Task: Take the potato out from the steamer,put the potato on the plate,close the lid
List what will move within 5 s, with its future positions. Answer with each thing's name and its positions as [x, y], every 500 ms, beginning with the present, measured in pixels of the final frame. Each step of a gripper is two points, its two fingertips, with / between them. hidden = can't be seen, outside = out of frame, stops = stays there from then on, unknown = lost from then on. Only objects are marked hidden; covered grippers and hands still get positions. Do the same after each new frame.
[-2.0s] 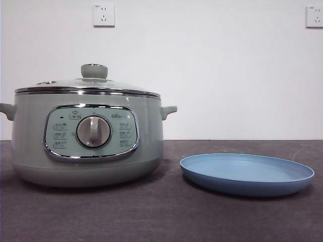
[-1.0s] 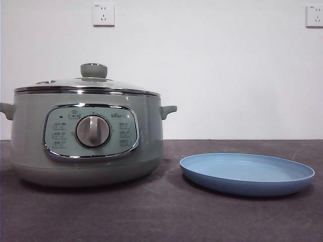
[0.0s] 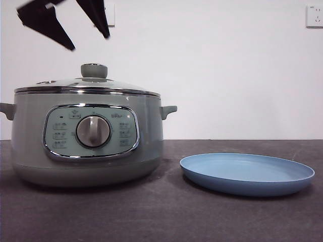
glass steamer lid with knob: [88, 85] [88, 85] [88, 85] [87, 78] [72, 10] hidden hidden hidden hidden hidden hidden
left gripper: [74, 50]/[108, 38] [80, 80]/[114, 77] [86, 77]/[108, 76] [85, 75]/[108, 74] outside outside outside outside outside outside outside
right gripper: outside outside outside outside outside outside outside [76, 111]/[120, 119] [88, 118]/[111, 120] outside [229, 68]/[258, 62]

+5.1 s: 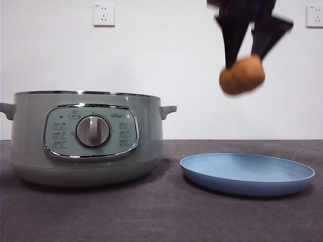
glass steamer lid with knob: hidden hidden hidden hidden [91, 15] [93, 65] [92, 84] [88, 85] stops
orange-brown potato: [242, 75] [250, 161] [249, 160] [254, 160] [256, 160] [253, 161] stops
left gripper: outside outside outside outside outside [90, 52]/[112, 53] [89, 76]/[111, 75] [82, 72]/[107, 71] [71, 58]/[105, 50] outside outside
right gripper: [229, 68]/[258, 62] [236, 154]/[262, 149] [229, 153]/[267, 151] [224, 100]/[270, 106] [244, 20]/[289, 34] [279, 29]/[322, 33] [278, 29]/[322, 33] [276, 28]/[322, 32] [270, 22]/[311, 27] [246, 3]/[263, 9] outside

